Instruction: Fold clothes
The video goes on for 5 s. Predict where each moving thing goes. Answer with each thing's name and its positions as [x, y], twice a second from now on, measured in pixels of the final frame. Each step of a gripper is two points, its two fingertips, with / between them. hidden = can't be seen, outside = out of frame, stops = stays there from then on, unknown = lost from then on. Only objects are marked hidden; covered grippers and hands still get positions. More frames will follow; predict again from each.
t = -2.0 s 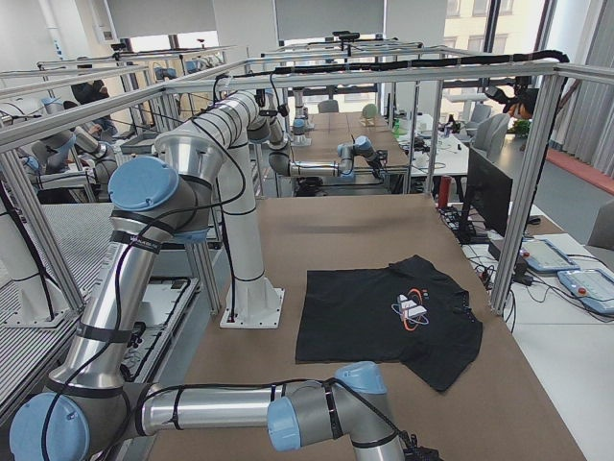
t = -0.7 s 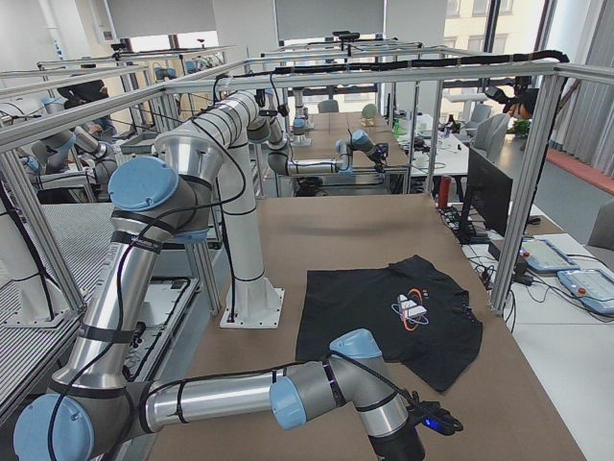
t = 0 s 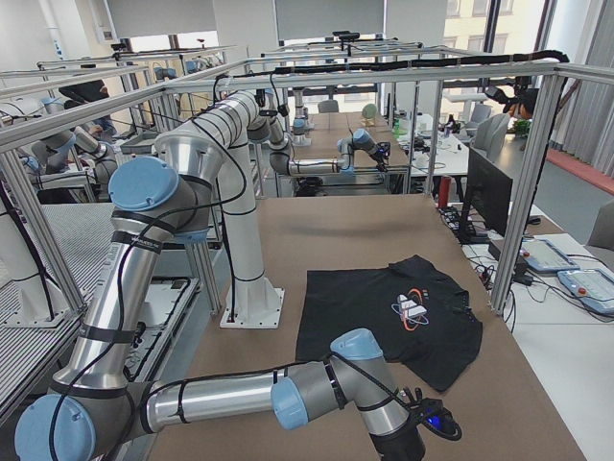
left gripper: outside outside [482, 459]/[484, 451] [468, 433]/[470, 425] [452, 402]/[454, 396] stops
right gripper: [386, 174]/[387, 172] [397, 184]/[398, 182] [408, 195]/[409, 192] [415, 219]/[416, 216] [420, 246]/[421, 242] [419, 251]/[420, 247] [417, 256]/[418, 252] [417, 257]/[419, 254] [420, 253]/[422, 251] [420, 254]/[422, 253] [419, 261]/[421, 260]

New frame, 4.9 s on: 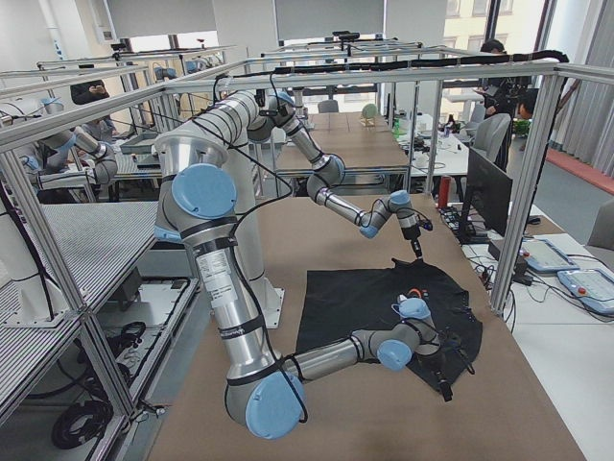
left gripper: [448, 401]/[450, 395] [448, 401]/[450, 395] [448, 401]/[450, 396] [447, 403]/[449, 397] [442, 400]/[444, 394] [440, 394]/[442, 389] [438, 387]/[440, 383] [437, 365]/[438, 363] [436, 324]/[437, 322] [422, 308]/[424, 306] [420, 311]/[423, 308]
right gripper: [419, 259]/[421, 258] [419, 271]/[421, 270] [419, 283]/[421, 282] [419, 287]/[421, 286] [419, 287]/[421, 285] [420, 287]/[421, 284] [420, 286]/[421, 283] [421, 280]/[422, 276] [422, 264]/[424, 260] stops

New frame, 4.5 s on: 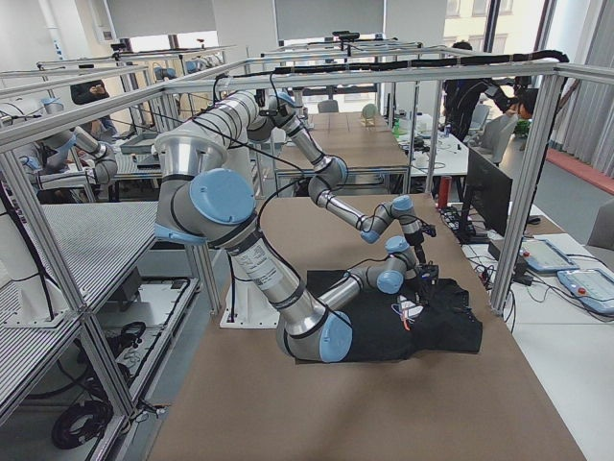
left gripper: [422, 308]/[424, 306] [420, 311]/[423, 308] [419, 314]/[421, 310] [410, 317]/[413, 312] [370, 324]/[374, 320] [332, 333]/[336, 329] [298, 348]/[303, 343] [285, 354]/[290, 350] stops
right gripper: [423, 265]/[425, 261] [423, 265]/[425, 262] [423, 266]/[425, 262] [417, 266]/[419, 262] [382, 266]/[384, 262] [349, 266]/[351, 263] [321, 267]/[323, 264] [309, 269]/[311, 266] stops

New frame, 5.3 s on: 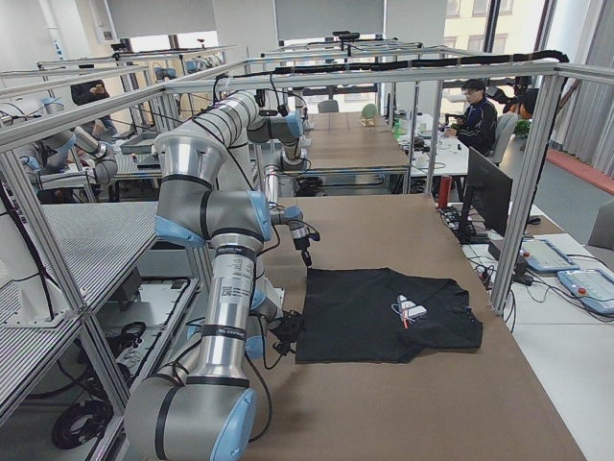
black printed T-shirt: [385, 315] [385, 315] [385, 315] [385, 315] [385, 314] [387, 311] [386, 308] [367, 307] [348, 307] [344, 308] [353, 310]
left gripper: [283, 356]/[288, 352] [287, 361]/[291, 356] [290, 366]/[293, 360] [293, 363]/[296, 358] [296, 358]/[298, 356] [308, 338]/[310, 336] [317, 319]/[319, 317] [302, 315]/[304, 313] [288, 311]/[290, 309] [294, 314]/[296, 312] [319, 323]/[321, 321]
right gripper: [308, 269]/[310, 268] [308, 268]/[310, 267] [308, 267]/[310, 266] [308, 266]/[310, 265] [308, 265]/[310, 264] [318, 251]/[320, 250] [326, 238]/[328, 237] [313, 232]/[315, 231] [301, 226]/[302, 225] [308, 225]/[310, 224] [335, 228]/[337, 227]

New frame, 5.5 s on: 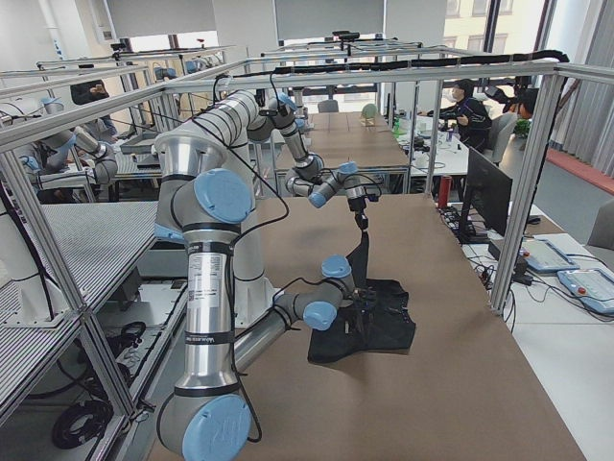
black printed T-shirt: [363, 312] [366, 312] [369, 312] [369, 314] [368, 316] [368, 317] [368, 317] [368, 317] [368, 316] [381, 309] [391, 308]
left gripper: [346, 333]/[348, 331] [369, 340]/[371, 338] [390, 346]/[392, 344] [395, 350]/[396, 345] [399, 354]/[400, 346] stops
right gripper: [364, 231]/[366, 230] [382, 244]/[384, 243] [398, 256]/[400, 254] [395, 256]/[397, 254] [393, 256]/[394, 253] [367, 262]/[369, 259] [343, 268]/[347, 265] [340, 268]/[344, 265] [341, 265]/[342, 264] [371, 259]/[373, 258] [396, 260]/[398, 260]

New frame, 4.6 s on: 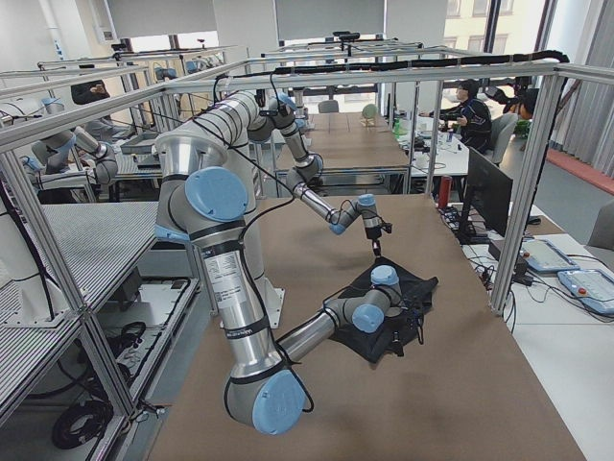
black printed T-shirt: [383, 308] [393, 308] [404, 307] [413, 307] [413, 307] [413, 308] [413, 308] [413, 308] [411, 309] [405, 314] [401, 317]
left gripper: [400, 357]/[401, 350] [400, 357]/[401, 350] [400, 357]/[401, 350] [398, 357]/[399, 349] [388, 353]/[390, 346] [378, 350]/[380, 343] [373, 347]/[375, 342] [369, 344]/[371, 340] [365, 342]/[366, 340] [356, 347]/[358, 345] [352, 351]/[354, 346]
right gripper: [377, 257]/[379, 256] [401, 261]/[403, 260] [425, 265]/[426, 264] [444, 267]/[446, 266] [445, 264]/[447, 262] [445, 261]/[447, 257] [444, 261]/[446, 257] [443, 262]/[445, 258] stops

